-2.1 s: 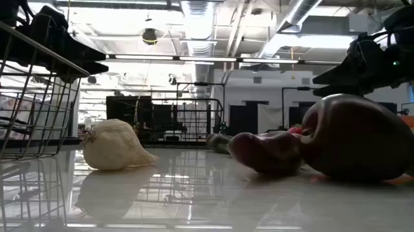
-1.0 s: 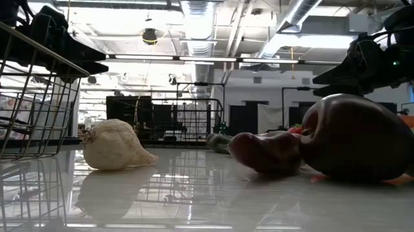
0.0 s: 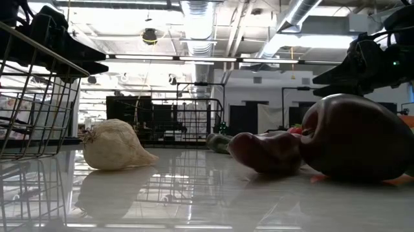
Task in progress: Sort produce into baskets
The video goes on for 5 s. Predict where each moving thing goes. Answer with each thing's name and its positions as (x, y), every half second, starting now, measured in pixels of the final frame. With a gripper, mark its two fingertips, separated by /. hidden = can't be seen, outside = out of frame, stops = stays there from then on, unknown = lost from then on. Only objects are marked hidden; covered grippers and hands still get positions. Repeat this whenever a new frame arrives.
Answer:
yellow corn cob: hidden hidden hidden hidden hidden hidden hidden hidden hidden (259, 121) (243, 112)
robot's left gripper: (108, 69)/(106, 60) (108, 69)/(106, 60) (108, 69)/(106, 60) (108, 68)/(107, 53) (107, 72)/(109, 58) (109, 46)/(106, 25) (114, 48)/(117, 34) (130, 41)/(135, 31) (129, 44)/(134, 34) (129, 46)/(133, 35) (130, 42)/(134, 30)
robot's right gripper: (312, 84)/(313, 96) (312, 84)/(313, 96) (312, 84)/(313, 96) (311, 81)/(313, 95) (310, 79)/(313, 95) (307, 61)/(306, 80) (264, 98)/(269, 103) (260, 125)/(252, 120) (277, 151)/(261, 144) (267, 124)/(260, 120) (203, 90)/(204, 82)

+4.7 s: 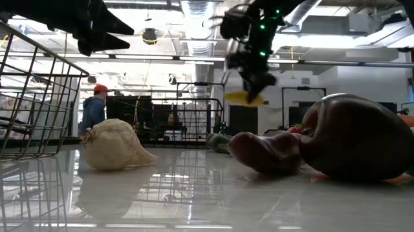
yellow corn cob: (245, 99) (243, 122) hidden hidden hidden hidden hidden hidden hidden hidden hidden
robot's left gripper: (129, 45)/(134, 34) (131, 42)/(134, 28) (126, 45)/(128, 30) (126, 45)/(129, 30) (127, 44)/(129, 30) (127, 44)/(129, 28) (130, 31)/(128, 14) (130, 25)/(126, 11) (129, 30)/(124, 19) (129, 30)/(124, 21) (129, 32)/(124, 23)
robot's right gripper: (245, 104)/(241, 97) (192, 92)/(193, 83) (233, 94)/(238, 94) (260, 125)/(268, 123) (261, 130)/(271, 127) (255, 133)/(267, 131) (253, 133)/(274, 133) (247, 133)/(269, 133) (251, 145)/(273, 144) (253, 144)/(273, 143) (255, 147)/(268, 146)

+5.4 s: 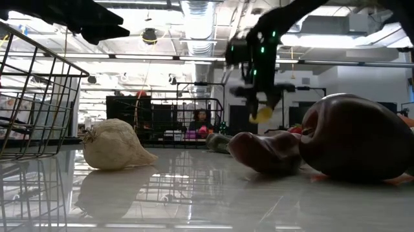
yellow corn cob: (261, 115) (217, 92) (182, 87) (181, 139) stops
green cucumber: (223, 144) (223, 144) (223, 144) (223, 144) (223, 144) (223, 144) (221, 143) (219, 143) (207, 105) (182, 82) (163, 129)
robot's left gripper: (129, 33)/(124, 24) (131, 23)/(128, 11) (128, 7)/outside (126, 4)/outside (123, 25)/(113, 4) (123, 34)/(115, 15) stops
robot's right gripper: (252, 118)/(266, 116) (191, 66)/(202, 72) (174, 64)/(185, 74) (174, 66)/(187, 76) (198, 69)/(209, 77) (224, 116)/(234, 118) (213, 135)/(226, 136) (209, 148)/(222, 147) (213, 121)/(221, 121) (168, 49)/(177, 55) (178, 73)/(189, 79)

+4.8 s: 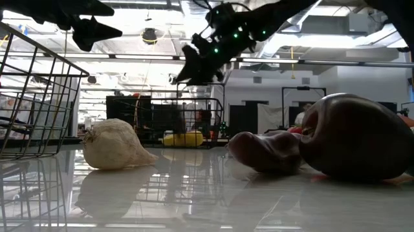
green cucumber: (173, 122) (148, 139) stops
reddish sweet potato: hidden hidden hidden hidden hidden (242, 138) (194, 82) (167, 56) (169, 78) (169, 112) (169, 139)
robot's left gripper: (121, 34)/(115, 16) (121, 35)/(115, 18) (121, 35)/(116, 18) (122, 36)/(117, 20) (122, 33)/(117, 18) (123, 17)/outside (122, 12)/outside (121, 19)/outside outside outside outside
robot's right gripper: (175, 79)/(186, 85) (166, 60)/(175, 73) (178, 66)/(192, 77) (241, 128)/(250, 124) (247, 152)/(256, 147) (225, 136)/(235, 136) (167, 66)/(180, 75) (155, 42)/(167, 52) (170, 62)/(181, 67) (175, 71)/(190, 79) (186, 66)/(203, 75)

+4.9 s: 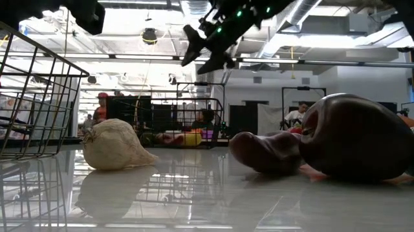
red pointed pepper: hidden hidden hidden hidden hidden (276, 135) (233, 104) (199, 79) (188, 95) (177, 117) (171, 130)
robot's left gripper: outside outside (124, 20)/(109, 2) (125, 31)/(112, 17) (124, 31)/(112, 16) (120, 24)/(107, 7) (117, 23)/(103, 7) (118, 20)/(104, 3) (116, 17)/outside (116, 22)/(100, 4) (115, 26)/(99, 8)
robot's right gripper: (182, 66)/(198, 75) (209, 75)/(230, 82) (236, 98)/(256, 100) (269, 121)/(288, 125) (292, 156)/(306, 150) (297, 155)/(304, 153) (223, 107)/(232, 110) (184, 75)/(194, 79) (194, 83)/(209, 90) (265, 104)/(280, 101) (291, 122)/(306, 116)

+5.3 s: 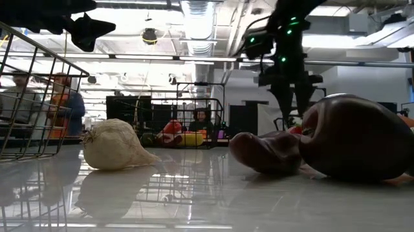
white garlic bulb: (115, 145) (115, 145) (115, 145) (115, 145) (115, 145) (115, 145) (119, 145) (123, 145) (130, 129) (138, 90) (171, 85)
robot's left gripper: (115, 27)/(99, 8) (115, 33)/(99, 16) (141, 47)/(130, 37) (141, 38)/(131, 26) (136, 31)/(126, 13) (136, 30)/(127, 11) (136, 31)/(127, 13) (136, 31)/(127, 12) (135, 23)/(125, 3) outside (124, 10)/outside
robot's right gripper: (286, 118)/(302, 116) (289, 114)/(307, 116) (287, 112)/(303, 114) (213, 97)/(224, 107) (117, 78)/(134, 94) (91, 117)/(116, 120) (106, 132)/(123, 127) (114, 157)/(129, 145) (107, 138)/(121, 133) (127, 88)/(135, 87) (164, 88)/(172, 84)

